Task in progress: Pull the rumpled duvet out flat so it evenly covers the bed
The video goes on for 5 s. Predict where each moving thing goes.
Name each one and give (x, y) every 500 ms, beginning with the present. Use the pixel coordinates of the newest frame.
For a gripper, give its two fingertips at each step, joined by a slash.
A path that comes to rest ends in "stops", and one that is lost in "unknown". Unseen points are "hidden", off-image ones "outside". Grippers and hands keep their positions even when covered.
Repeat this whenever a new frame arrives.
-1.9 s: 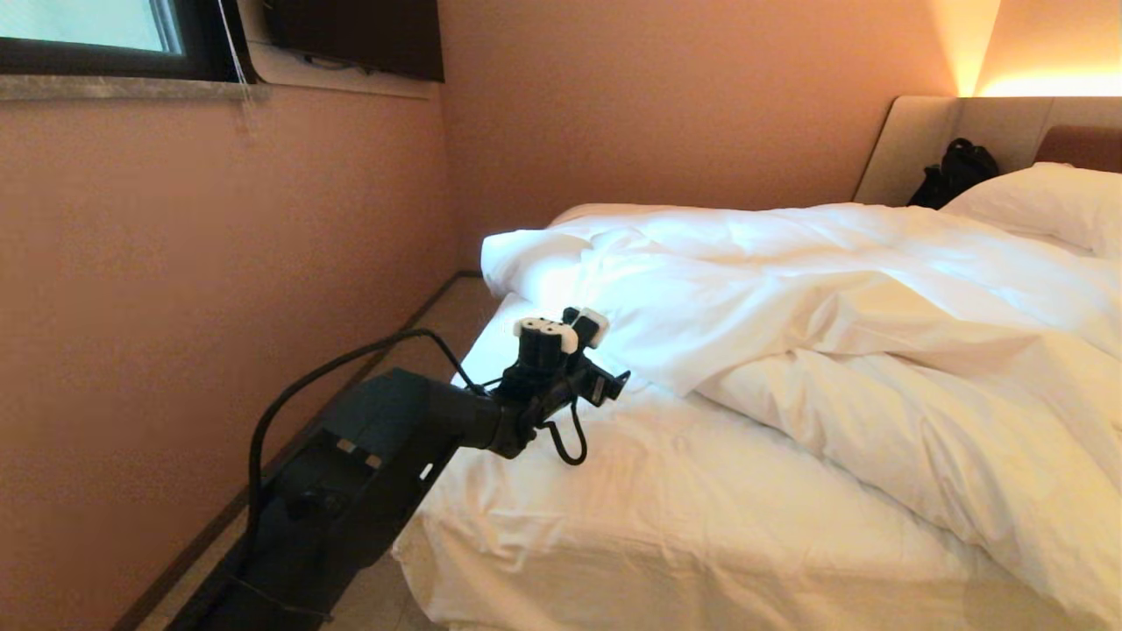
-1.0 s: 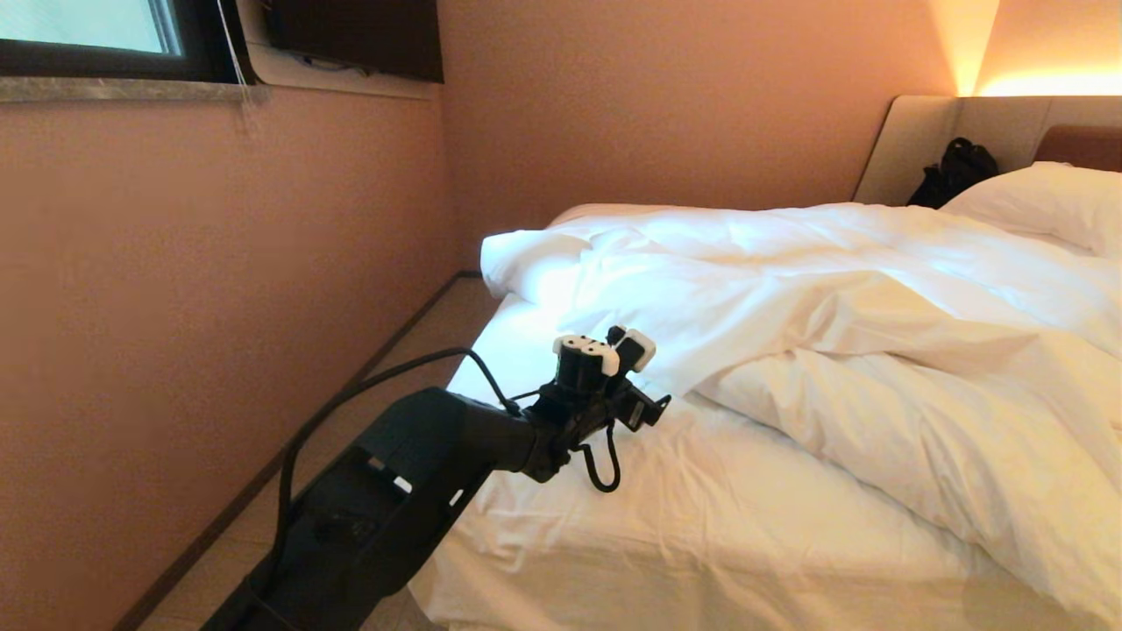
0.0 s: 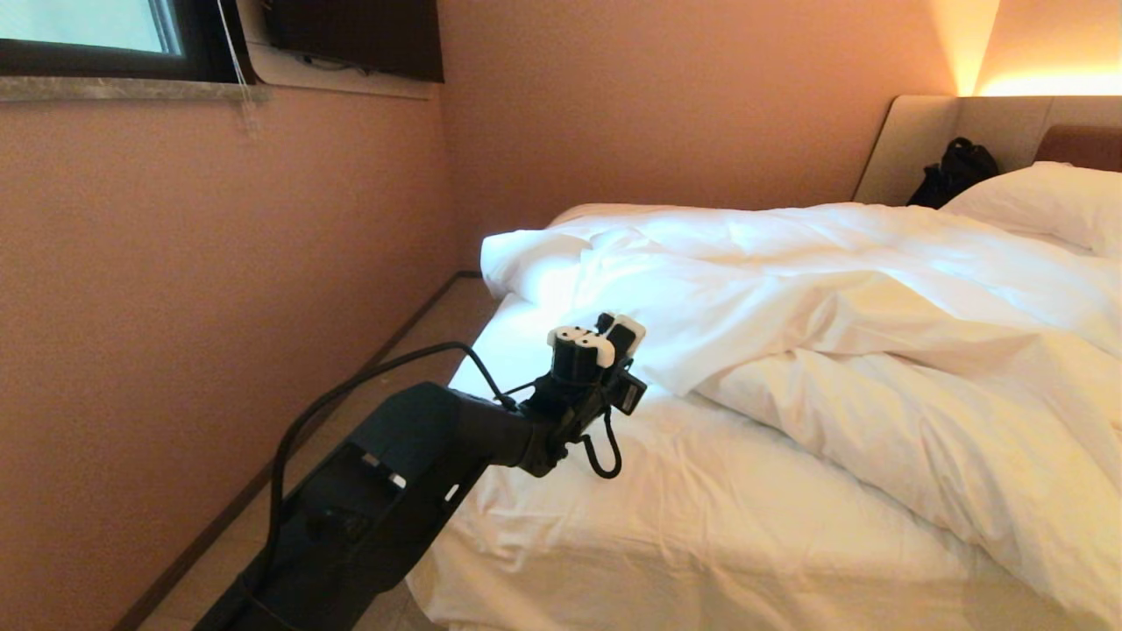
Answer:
robot's left gripper: (616, 366)/(617, 367) (581, 325)/(582, 325) (466, 305)/(469, 306) (178, 374)/(182, 375) (35, 535)/(39, 535) outside outside outside outside stops

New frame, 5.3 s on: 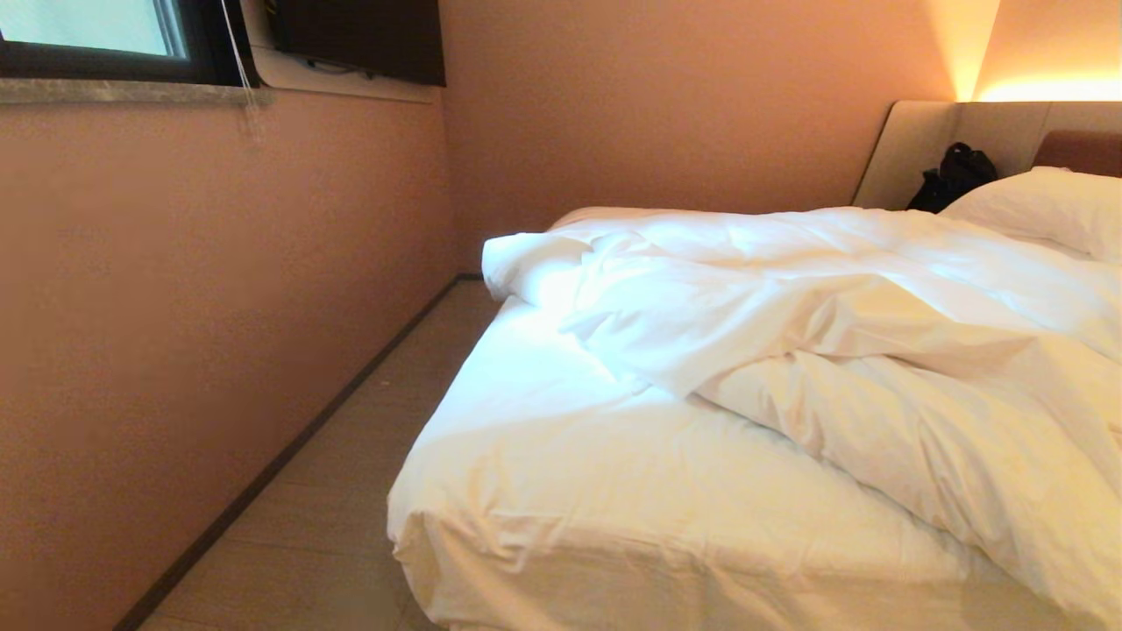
robot's right gripper: outside outside outside outside outside outside (1030, 302)/(1030, 302) (868, 232)/(868, 232) (773, 251)/(773, 251) (730, 279)/(730, 279) (709, 303)/(709, 303)

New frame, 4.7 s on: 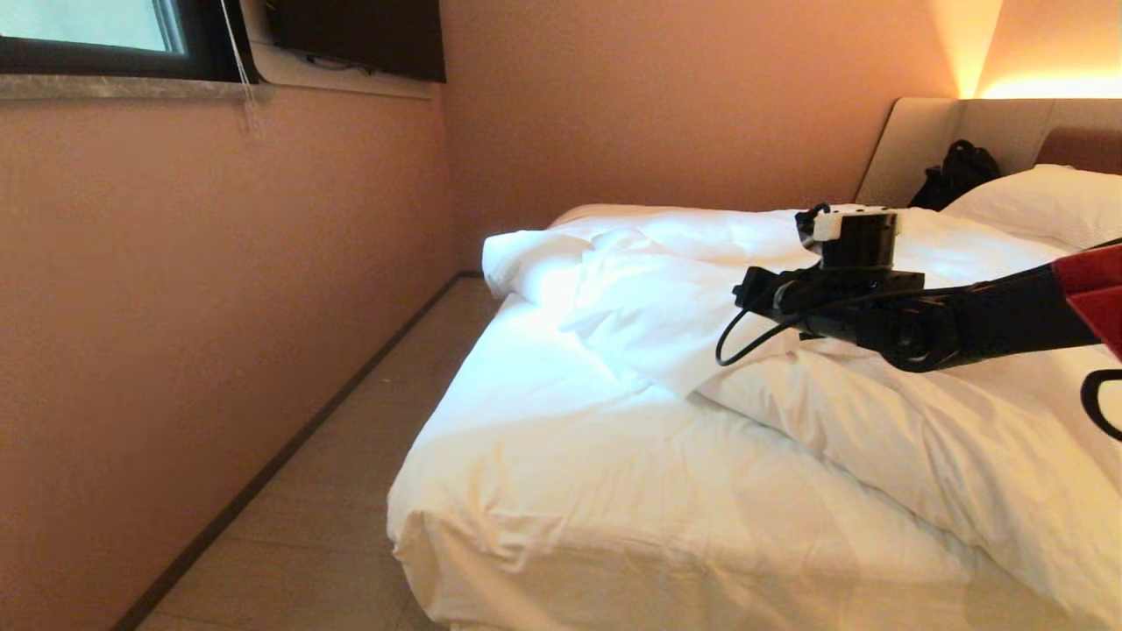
robot's right gripper: (721, 286)/(721, 286) (706, 309)/(706, 309) (702, 319)/(702, 319) (700, 327)/(700, 327) (698, 333)/(699, 334) (683, 326)/(717, 336) (678, 307)/(727, 324) (669, 280)/(723, 309) (662, 308)/(717, 347) (654, 356)/(714, 393) (649, 353)/(704, 390)

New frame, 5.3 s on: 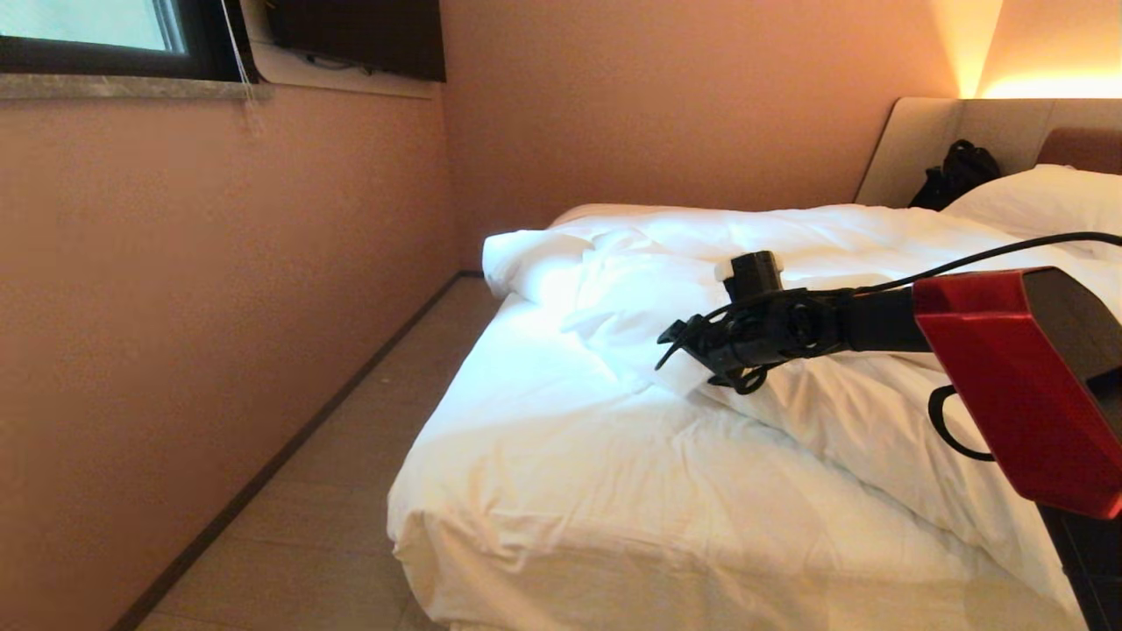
white duvet: (868, 342) (868, 342) (868, 342) (867, 342) (866, 342) (864, 343) (856, 346) (845, 352) (830, 360) (820, 367) (819, 368)
robot's right gripper: (644, 335)/(695, 372) (646, 332)/(687, 362) (665, 345)/(665, 345) (664, 342)/(664, 342) (653, 343)/(654, 343) (638, 333)/(638, 334) (589, 314)/(589, 314) (539, 329)/(539, 329) (474, 386)/(474, 387) (452, 419)/(452, 419) (451, 424)/(452, 424)

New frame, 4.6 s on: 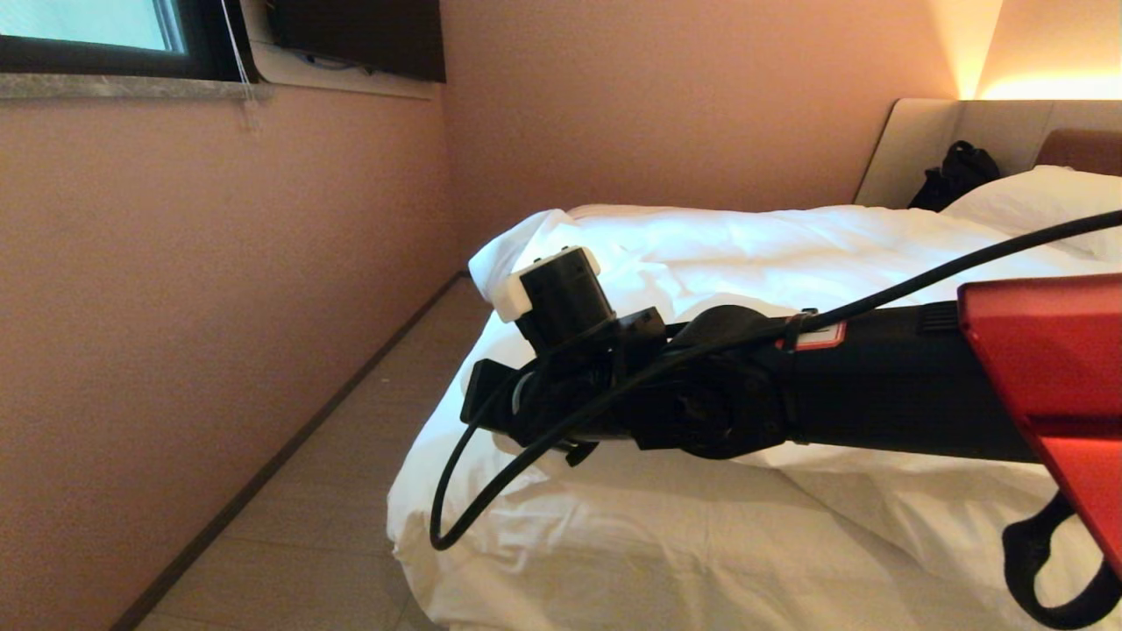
robot's right gripper: (451, 421)/(451, 421) (452, 425)/(452, 426) (448, 426)/(448, 426) (432, 447)/(433, 447) (414, 469)/(415, 469) (408, 448)/(455, 455) (444, 455)/(522, 469) (452, 471)/(552, 472) (466, 474)/(538, 452) (479, 474)/(479, 474) (456, 527)/(456, 527)

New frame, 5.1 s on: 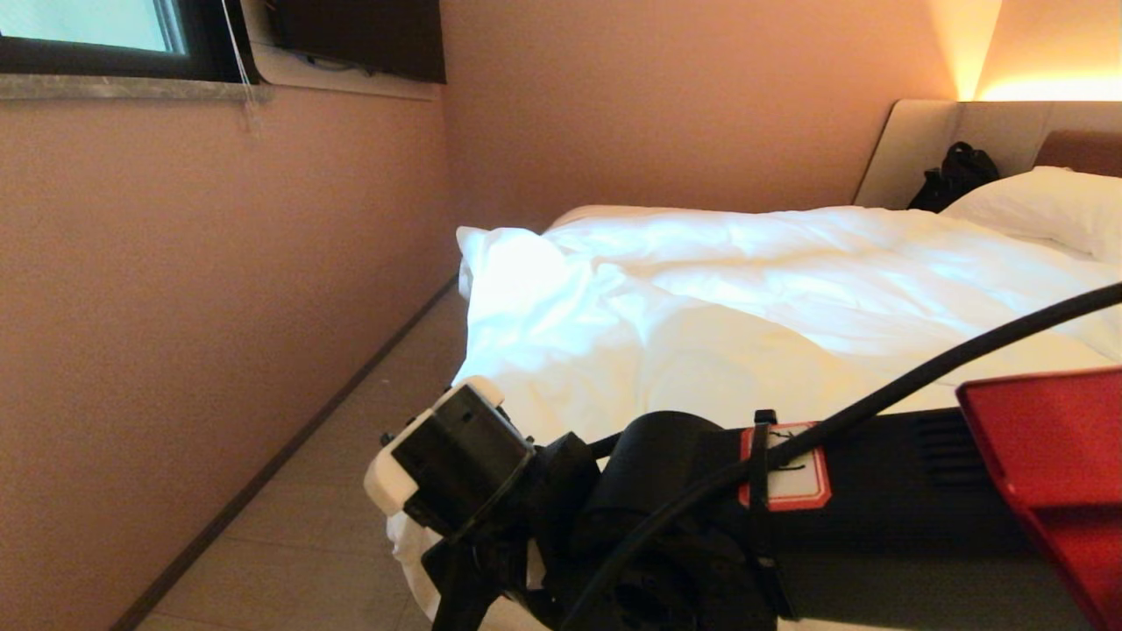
white duvet: (803, 382) (803, 382) (803, 382) (803, 382) (803, 382) (803, 382) (803, 382) (803, 379) (816, 371) (825, 366) (831, 362)
robot's right gripper: (456, 534)/(457, 534) (463, 579)/(463, 579) (458, 595)/(504, 573) (437, 590)/(516, 553) (440, 544)/(523, 516) (444, 527)/(526, 503) (464, 512)/(502, 502) (468, 471)/(469, 471) (554, 325)/(555, 325) (622, 318)/(622, 318) (679, 322)/(680, 323)

